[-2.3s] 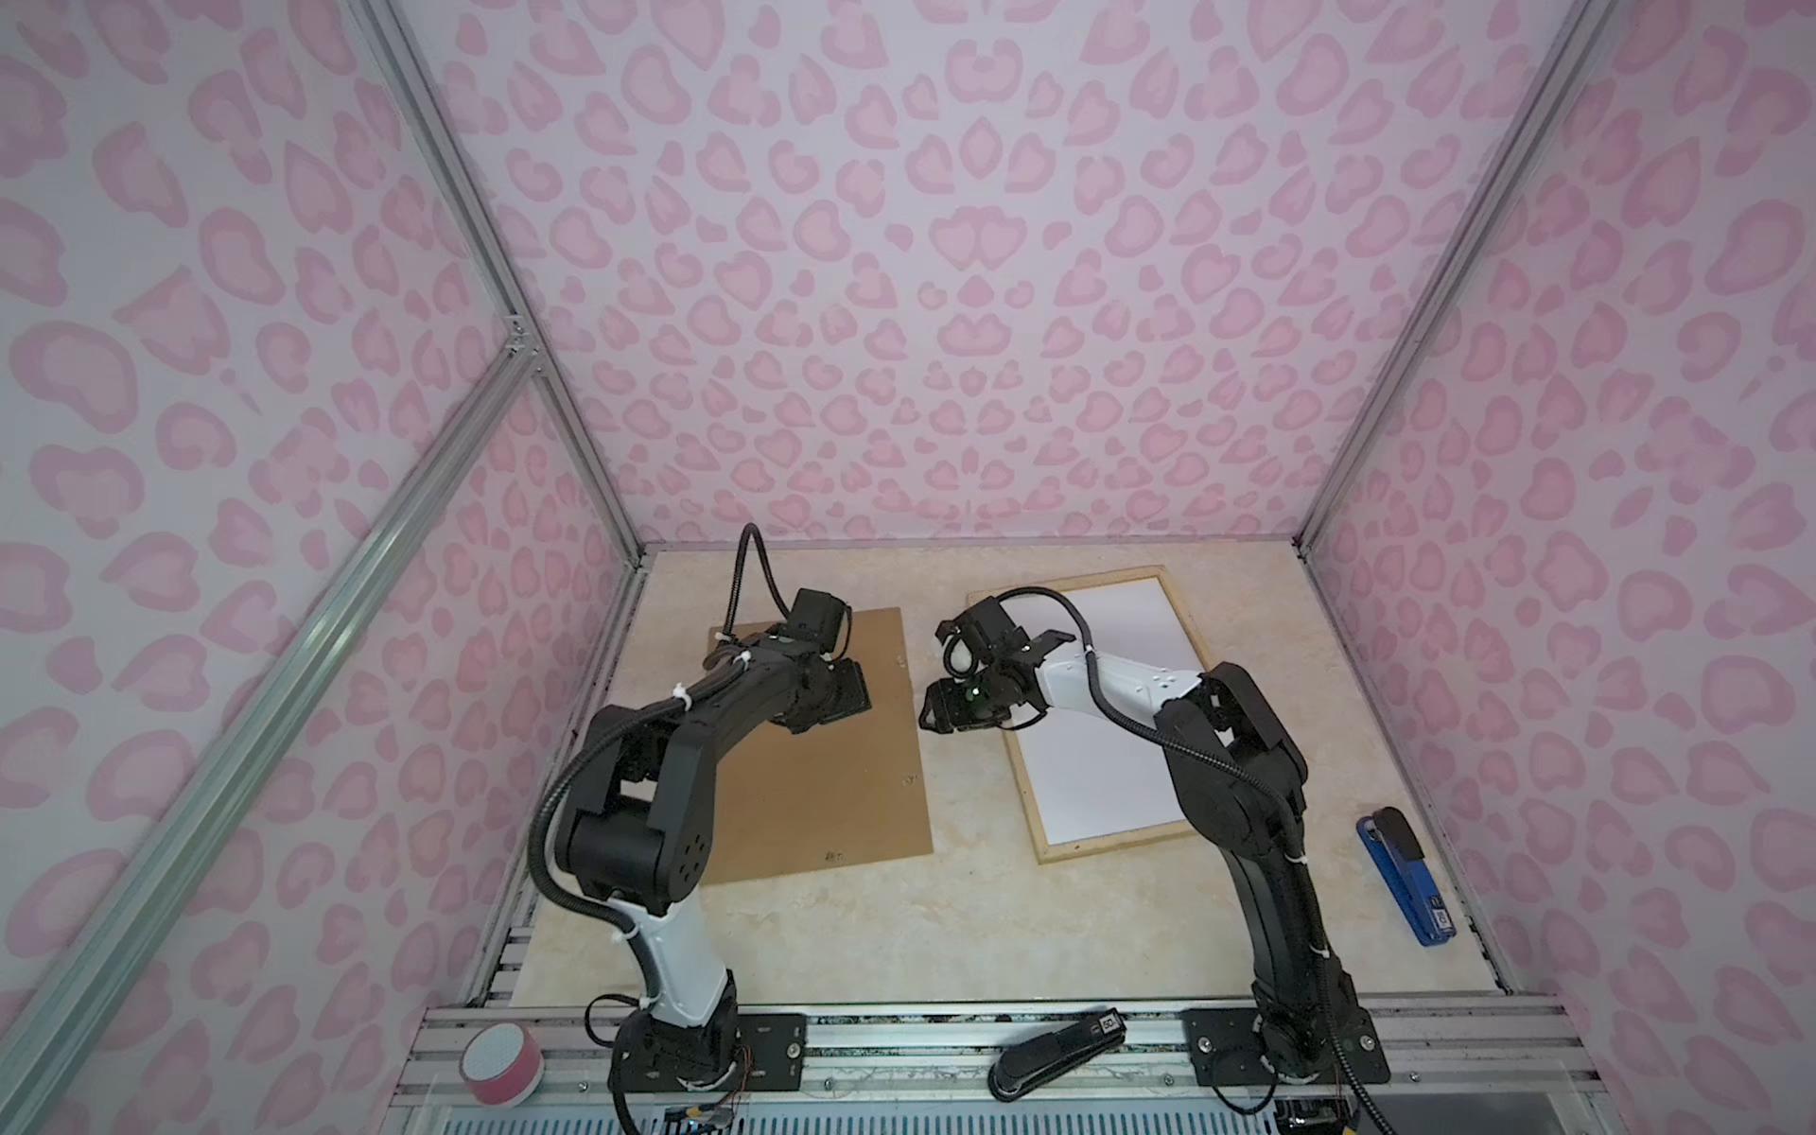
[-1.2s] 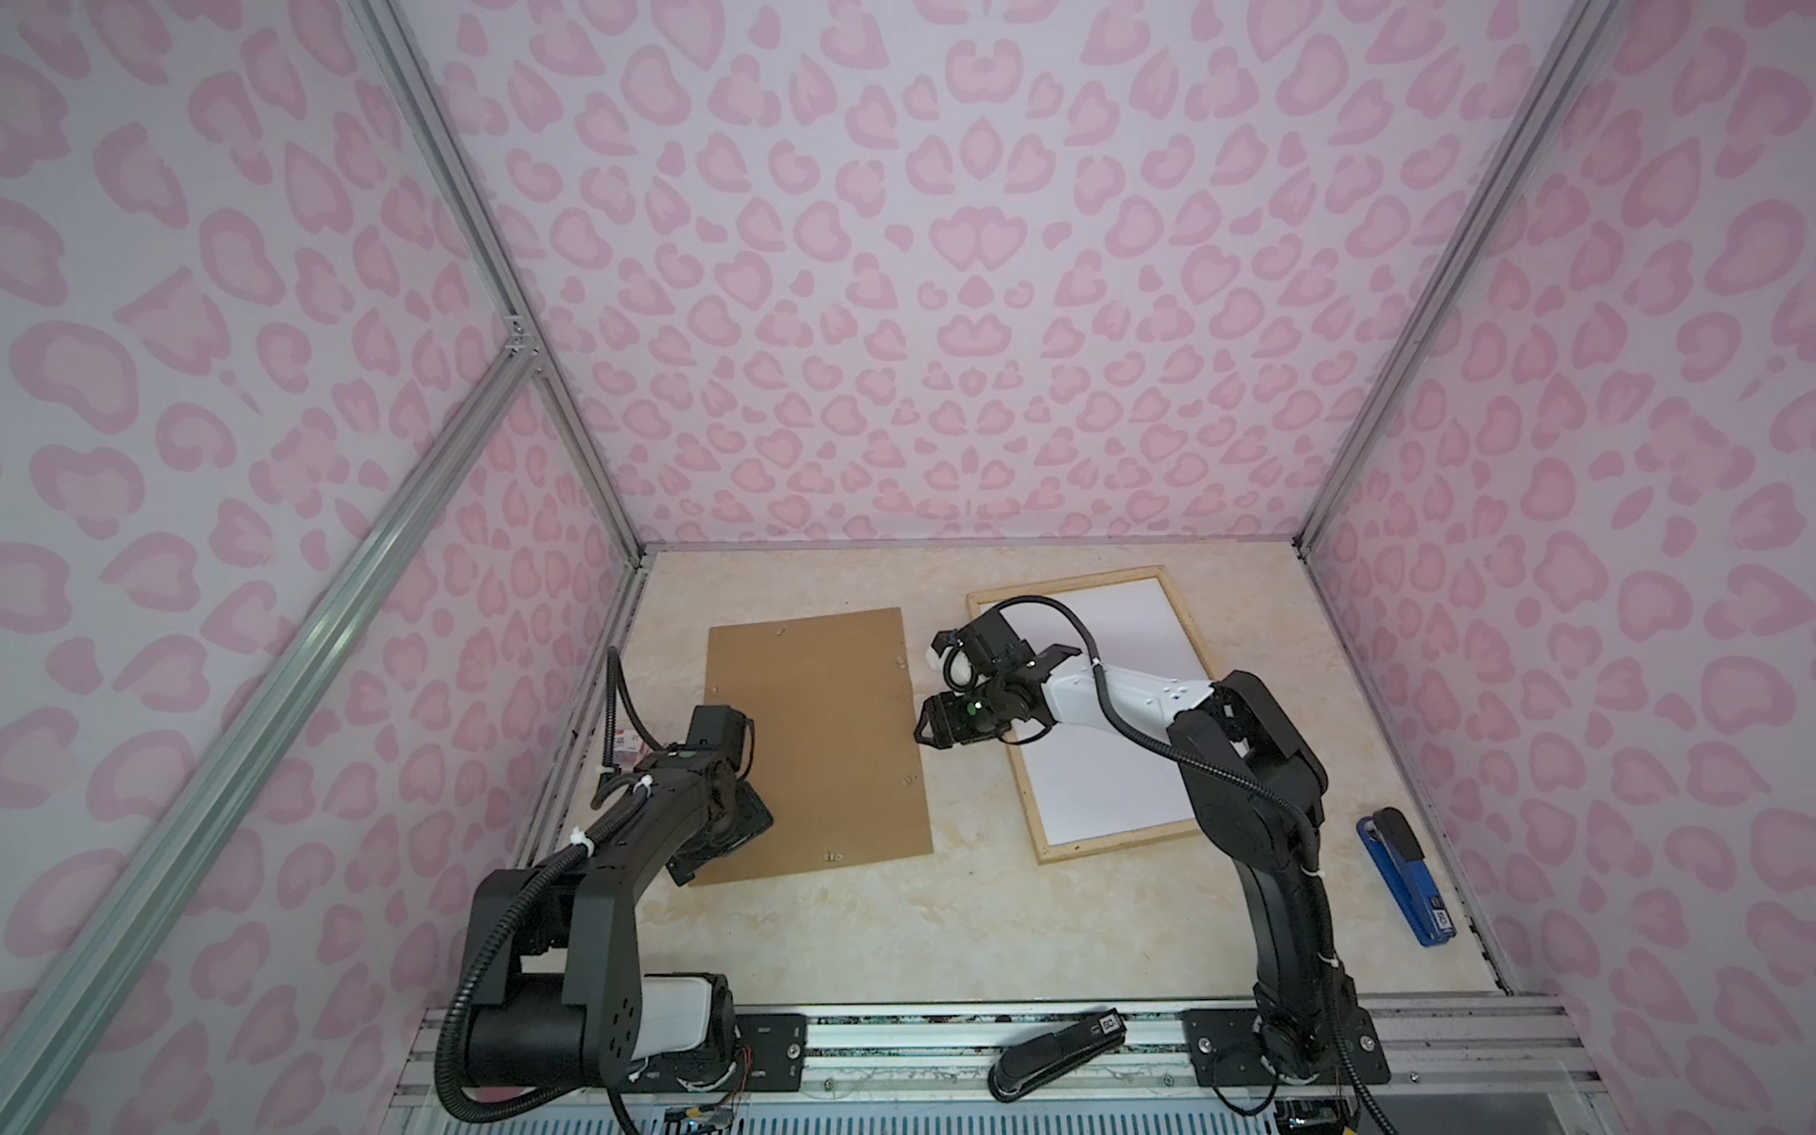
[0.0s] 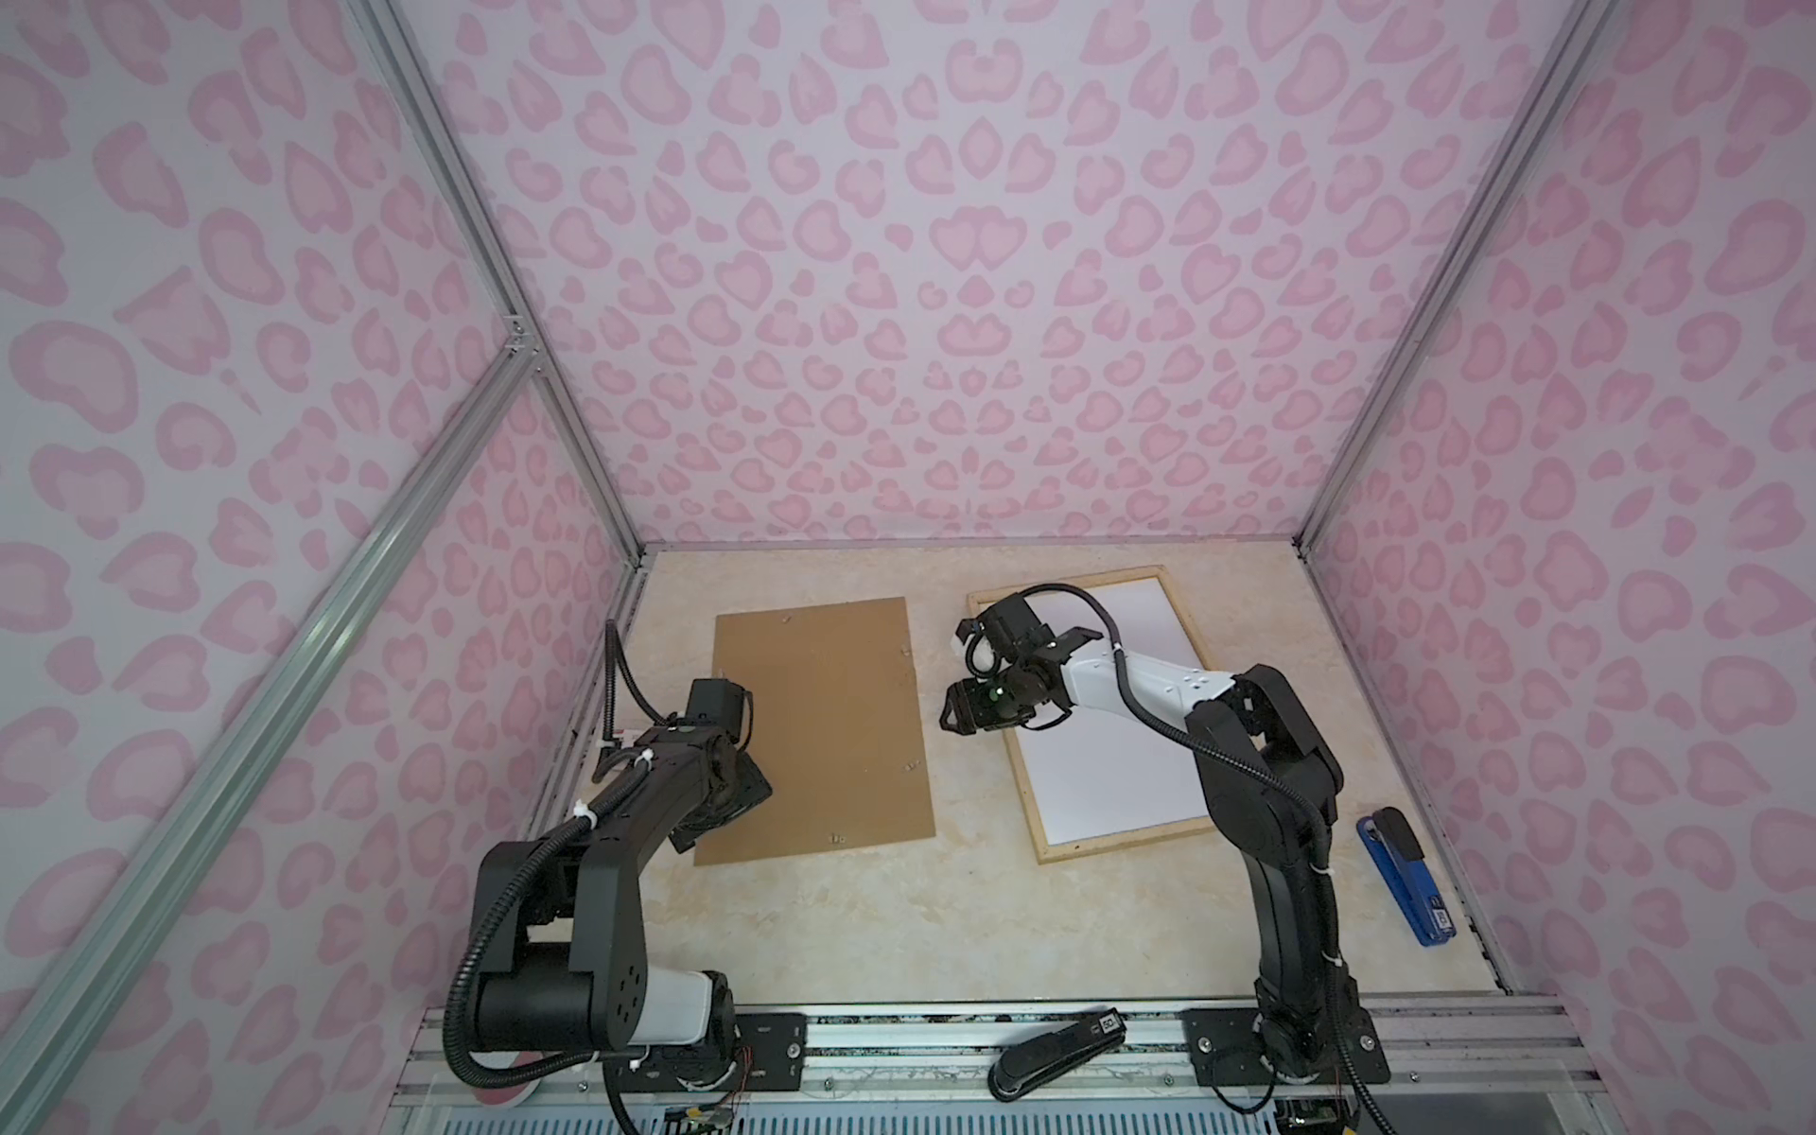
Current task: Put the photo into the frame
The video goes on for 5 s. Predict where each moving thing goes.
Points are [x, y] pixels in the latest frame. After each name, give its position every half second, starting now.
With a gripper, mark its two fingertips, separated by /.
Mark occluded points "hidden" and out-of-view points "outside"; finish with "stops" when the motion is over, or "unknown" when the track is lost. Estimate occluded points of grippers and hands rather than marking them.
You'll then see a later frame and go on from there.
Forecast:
brown backing board: [812, 718] [815, 709] [825, 705] [837, 707] [840, 707] [840, 707] [837, 707] [843, 687] [850, 672] [855, 659] [861, 651]
robot's left gripper: [692, 831]/[745, 797] [696, 816]/[745, 784] [716, 817]/[764, 788] [749, 821]/[796, 797] [740, 834]/[788, 809] [749, 842]/[796, 819] [765, 842]/[811, 819] [758, 799]/[804, 772] [761, 766]/[804, 738] [768, 732]/[800, 708] [781, 712]/[805, 693]

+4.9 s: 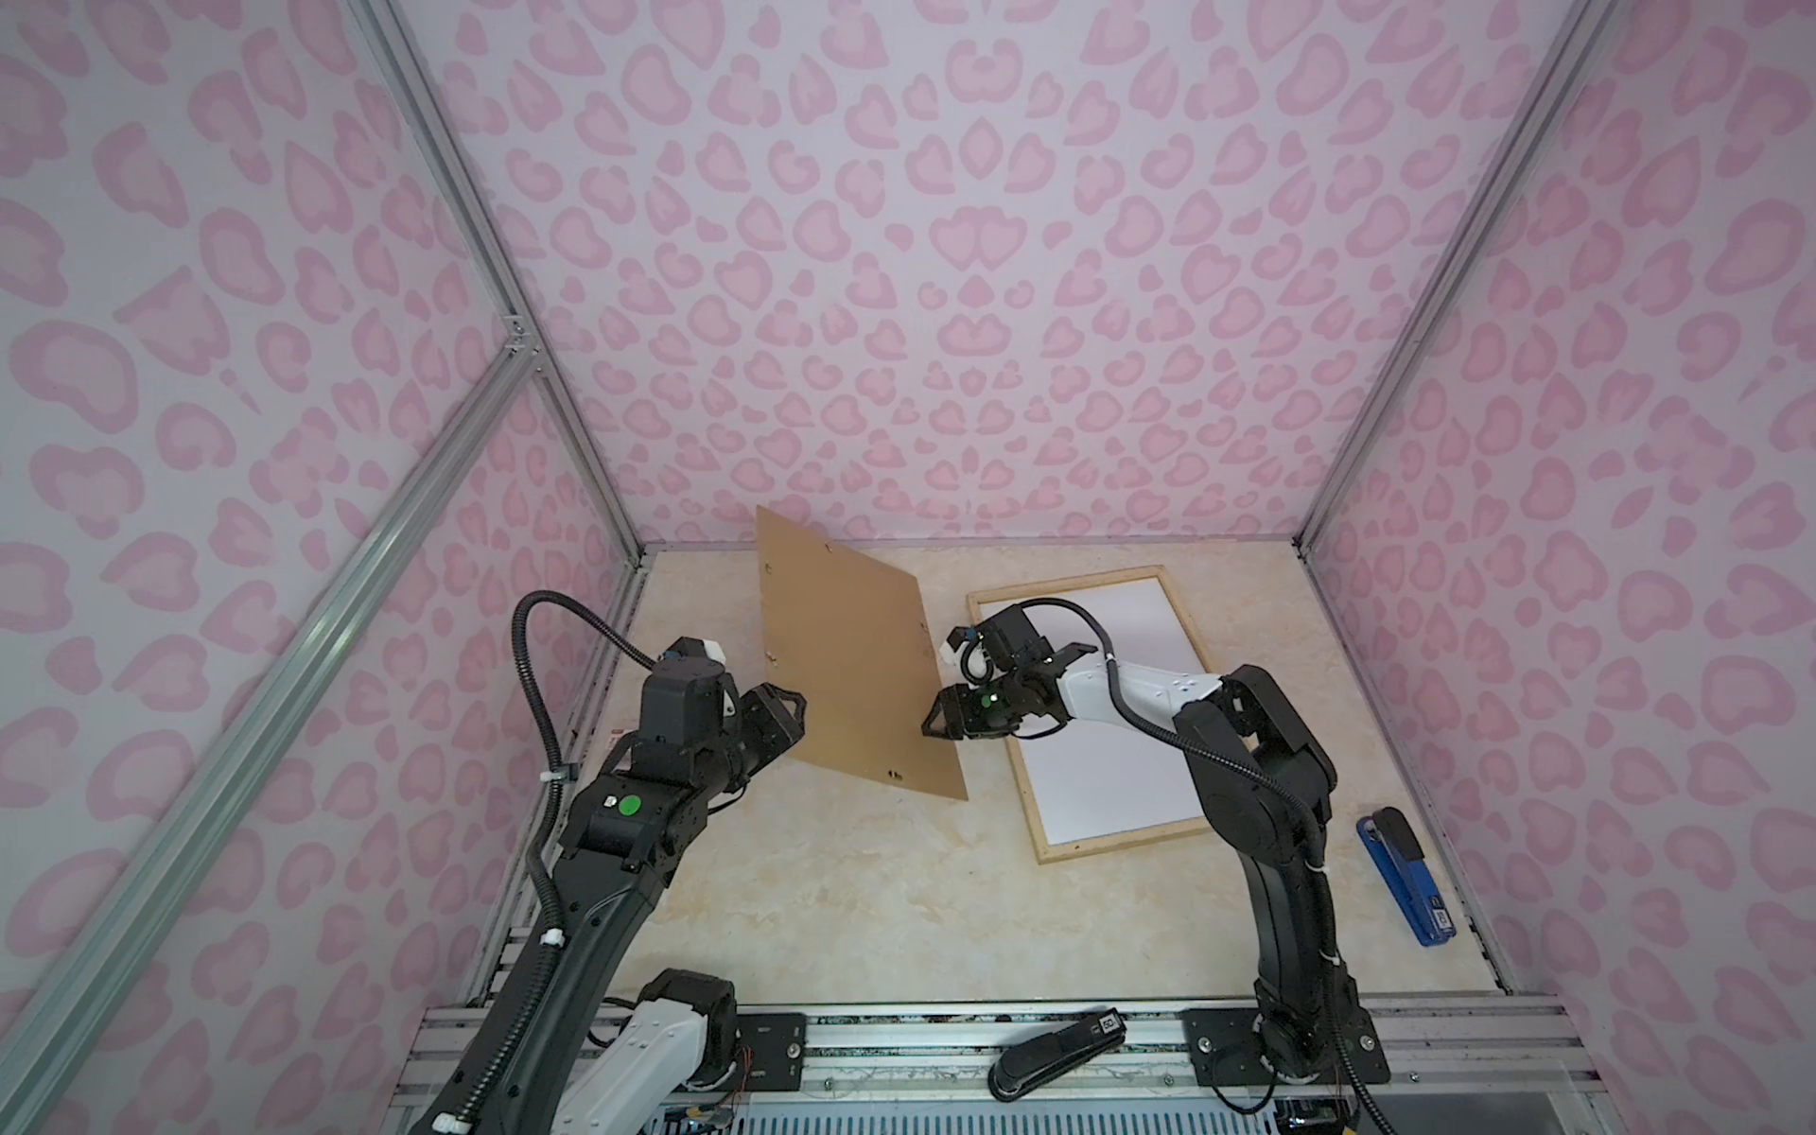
brown backing board: [860, 653] [867, 643] [854, 637] [817, 633] [878, 621] [911, 624] [925, 653] [926, 686] [925, 697] [933, 683] [943, 670]
wooden picture frame: [1112, 698] [1112, 698] [1112, 698] [1112, 698] [1112, 698] [1112, 698] [1097, 704] [1070, 713] stops
robot's left gripper: [779, 719]/[804, 699] [791, 691]/[807, 679] [791, 685]/[792, 684] [760, 665]/[761, 665] [773, 669]/[774, 669] [793, 671]/[793, 670] [805, 717]/[805, 717] [810, 747]/[811, 747] [812, 766]/[813, 766] [819, 755]/[819, 754] [830, 735]/[830, 735]
robot's right gripper: [923, 733]/[950, 731] [923, 736]/[949, 734] [930, 733]/[956, 732] [1019, 630]/[1048, 628] [1170, 631]/[1201, 635] [1194, 656]/[1224, 665] [1190, 685]/[1219, 697] [1155, 698]/[1183, 711] [1146, 691]/[1175, 699] [1057, 702]/[1080, 702] [1044, 736]/[1065, 733]

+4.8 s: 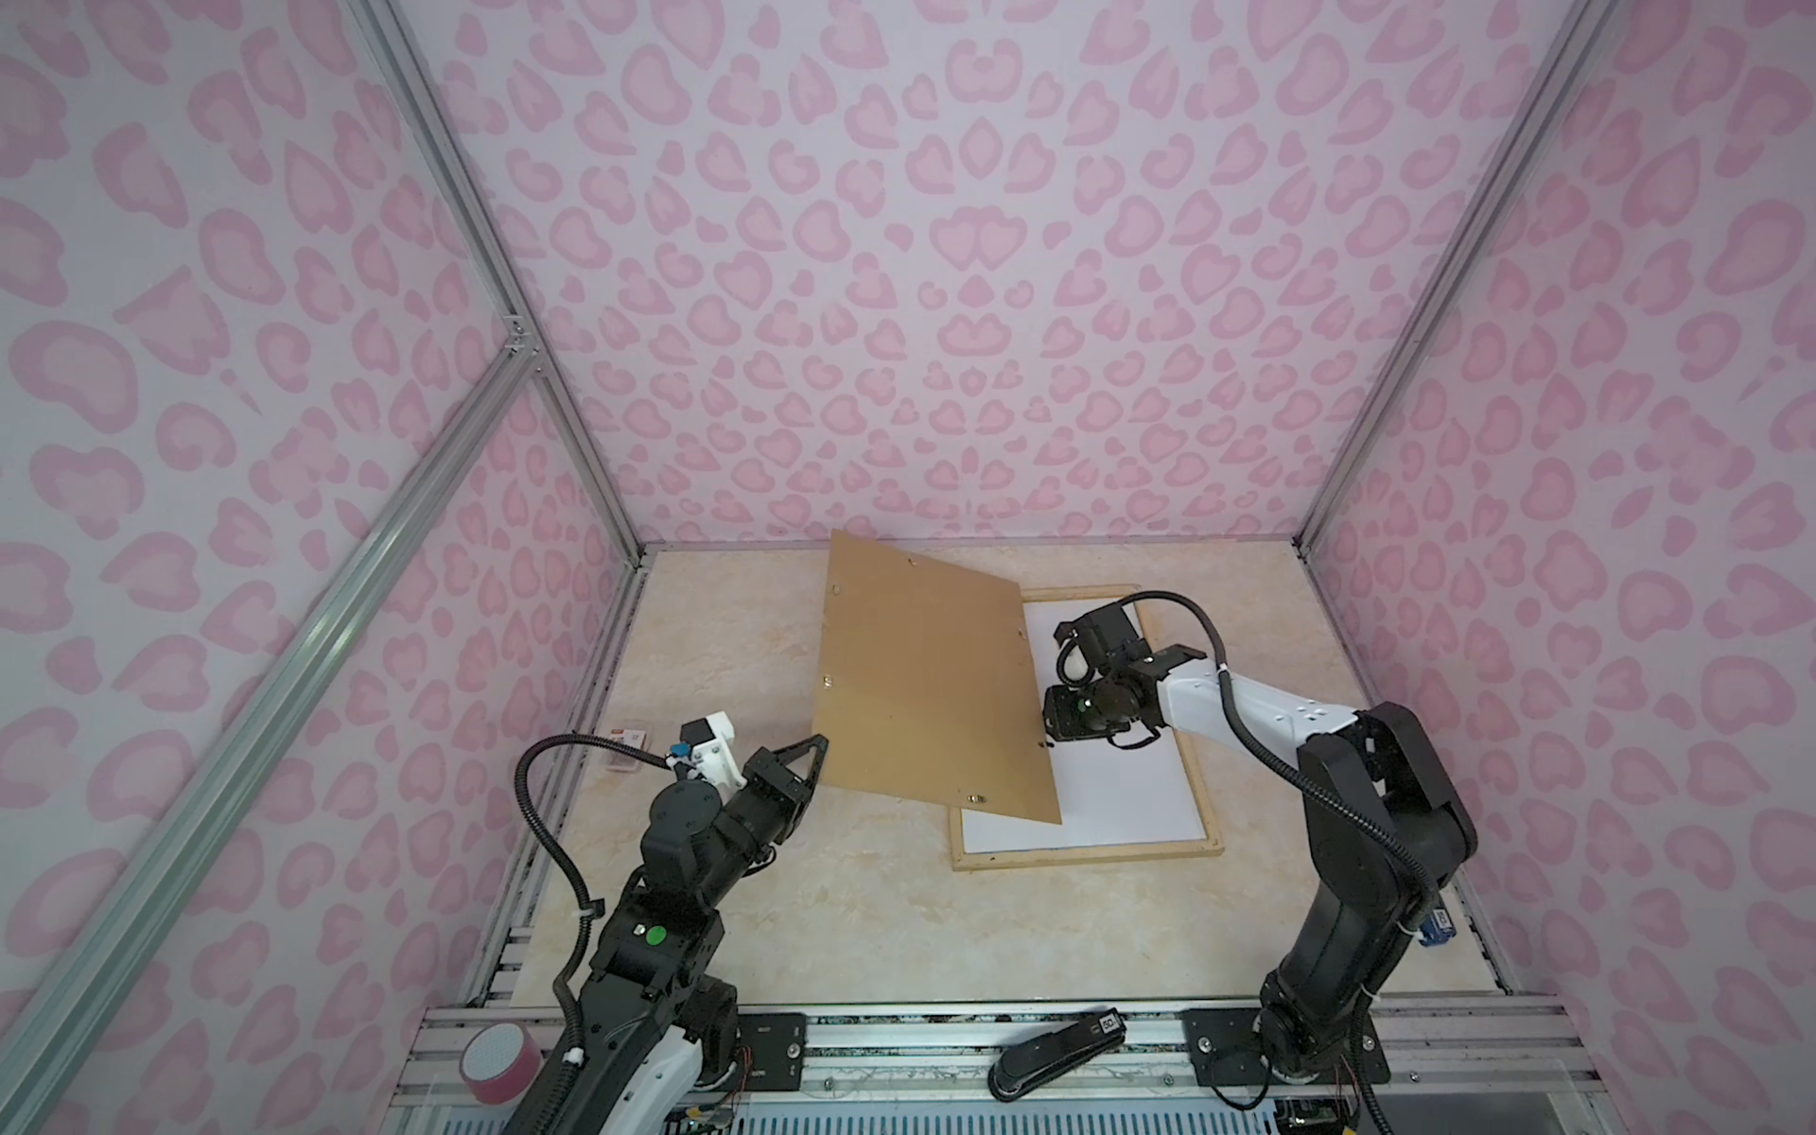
brown backing board: [939, 672] [948, 667] [953, 670] [965, 684] [968, 690] [972, 694] [984, 689] [1007, 685] [1030, 682] stops
wooden picture frame: [1064, 715] [1064, 715] [1064, 715] [1064, 715] [1056, 715] [1046, 714] [1032, 712] stops
robot's left gripper: [825, 740]/[825, 739] [837, 731]/[838, 730] [840, 733]/[841, 732] [855, 748]/[855, 747] [876, 772]/[877, 771] [873, 768]/[873, 768] [889, 764]/[889, 763] [905, 767]/[905, 766] [942, 763]/[943, 762] [954, 764]/[955, 763] [958, 767]/[981, 747]
robot's right gripper: [1042, 724]/[1064, 722] [1046, 752]/[1068, 748] [1058, 752]/[1080, 748] [1146, 688]/[1180, 695] [1151, 695]/[1183, 707] [1138, 705]/[1165, 719] [1123, 703]/[1149, 717] [1117, 696]/[1142, 711] stops

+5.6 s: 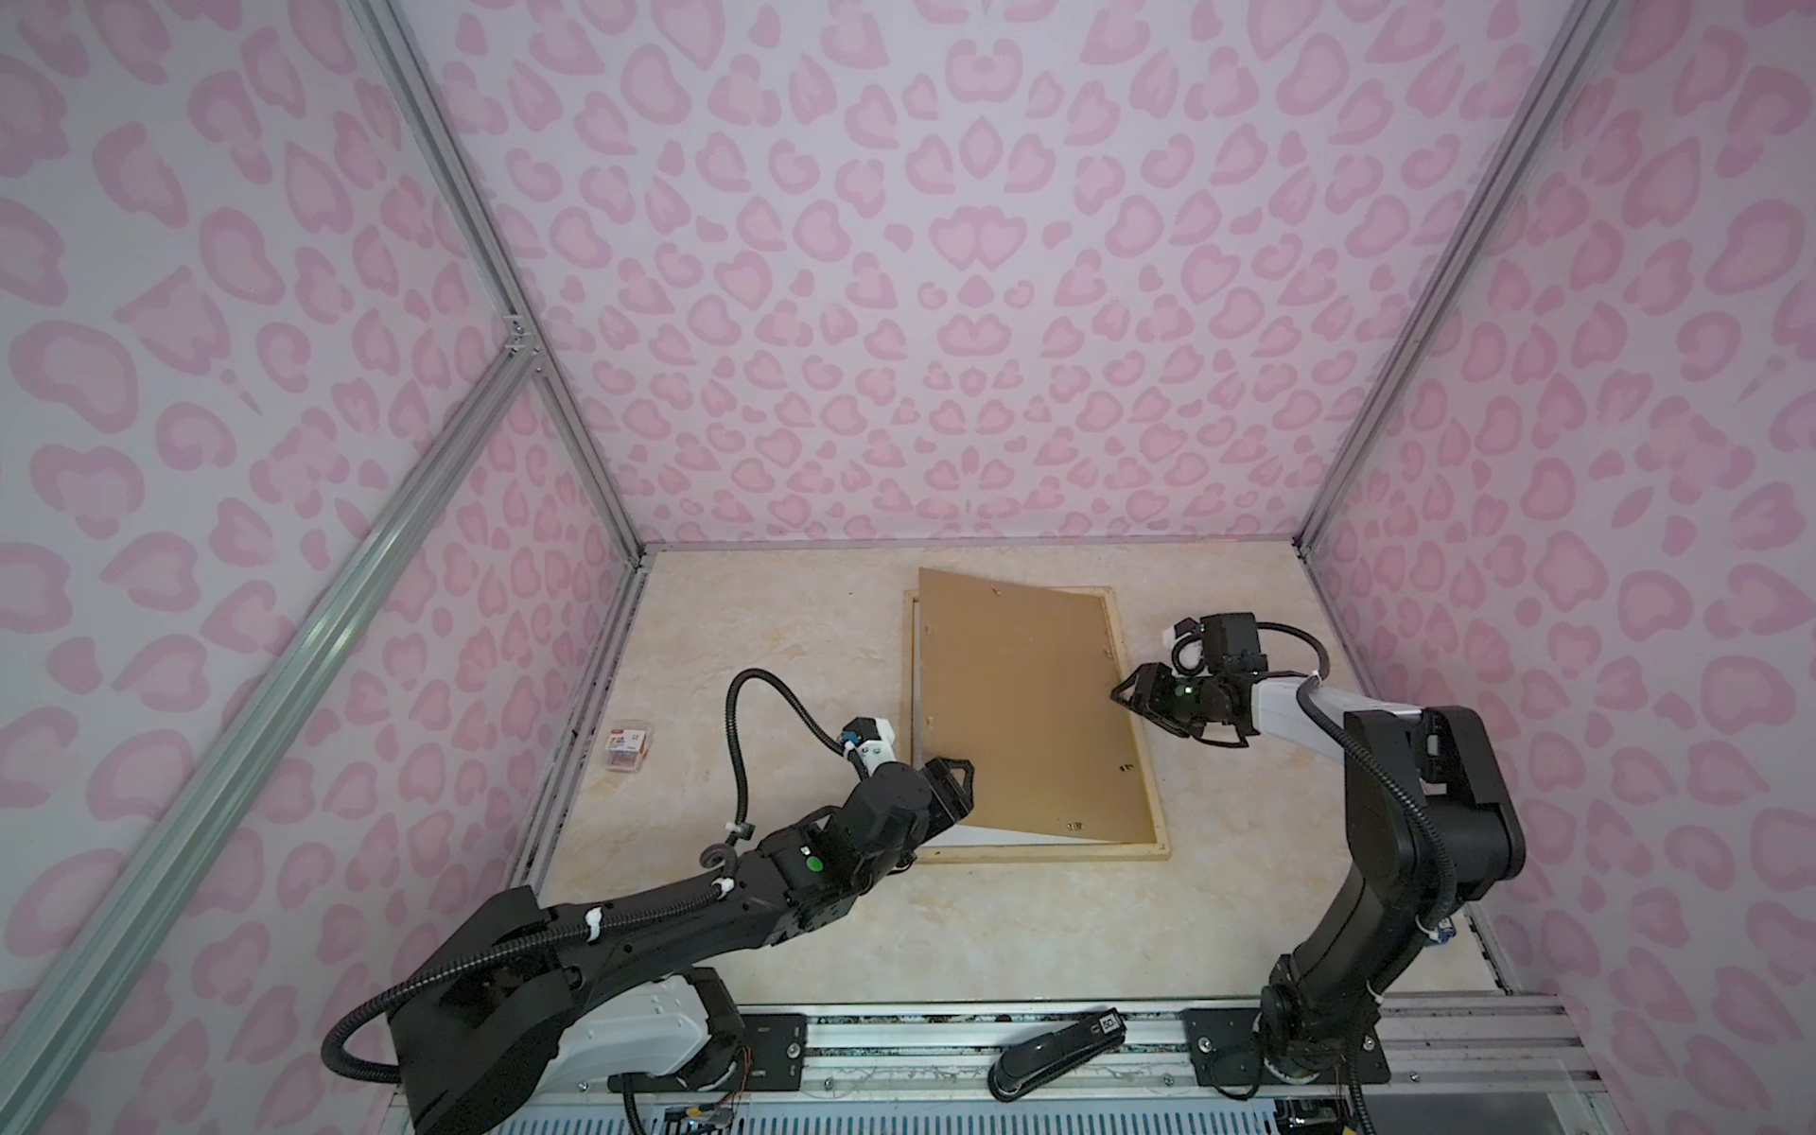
robot's left gripper: [933, 790]/[971, 766] [909, 806]/[951, 783] [870, 763]/[909, 744] [883, 766]/[898, 760] [877, 744]/[897, 737] [895, 698]/[911, 693] [901, 698]/[911, 695] [904, 693]/[911, 691] stops
robot's right gripper: [1112, 695]/[1138, 709] [1113, 697]/[1138, 711] [1117, 699]/[1142, 711] [1082, 689]/[1097, 692] [974, 671]/[975, 671] [934, 662]/[935, 662] [922, 659]/[922, 659] stops

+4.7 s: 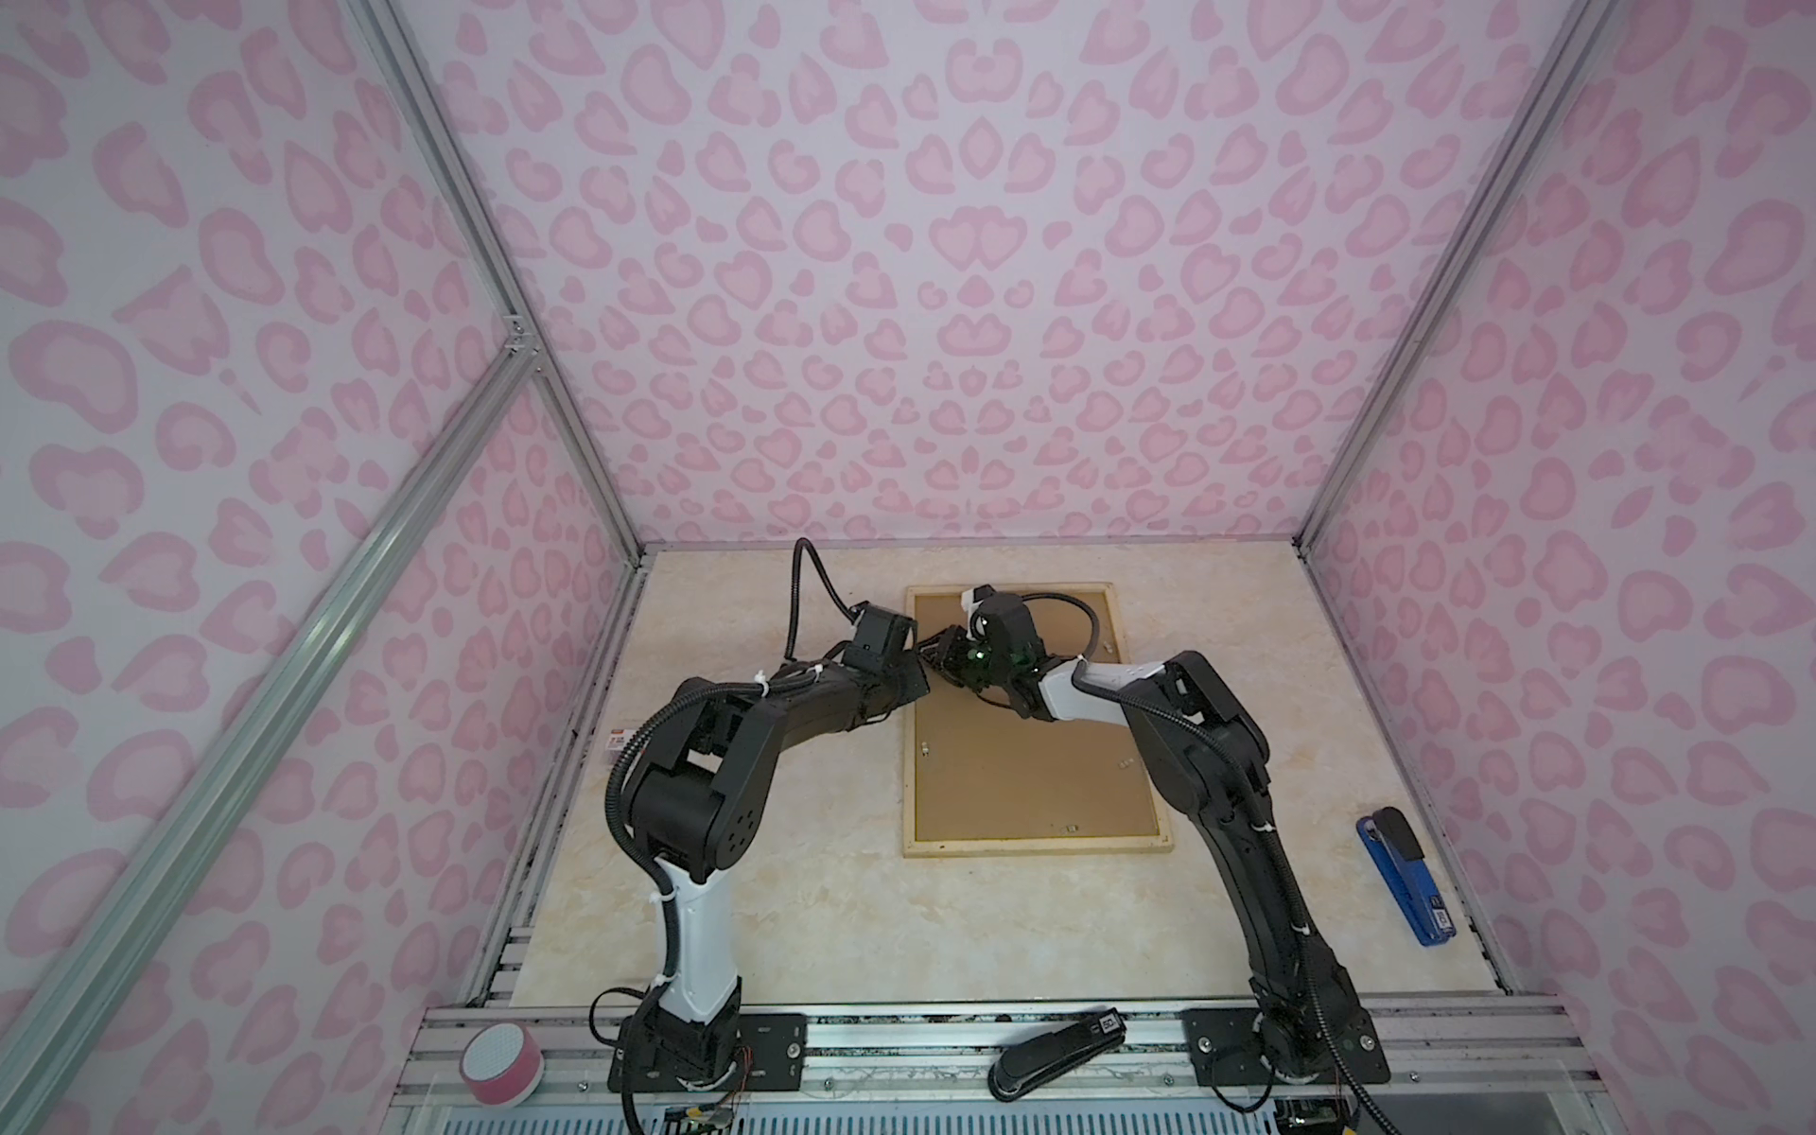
robot's left gripper: [909, 685]/[913, 683] [909, 685]/[915, 683] [911, 684]/[916, 682] [912, 684]/[917, 681] [912, 681]/[917, 679] [900, 689]/[907, 686] [887, 695]/[899, 690] [905, 765]/[917, 761] stops
robot's right gripper: [914, 651]/[922, 657] [914, 648]/[921, 655] [915, 644]/[921, 652] [915, 642]/[921, 650] [914, 638]/[921, 647] [908, 634]/[918, 646] [921, 622]/[935, 635] [950, 693]/[966, 699] [937, 729]/[949, 732] [917, 735]/[928, 739] [911, 736]/[921, 740]

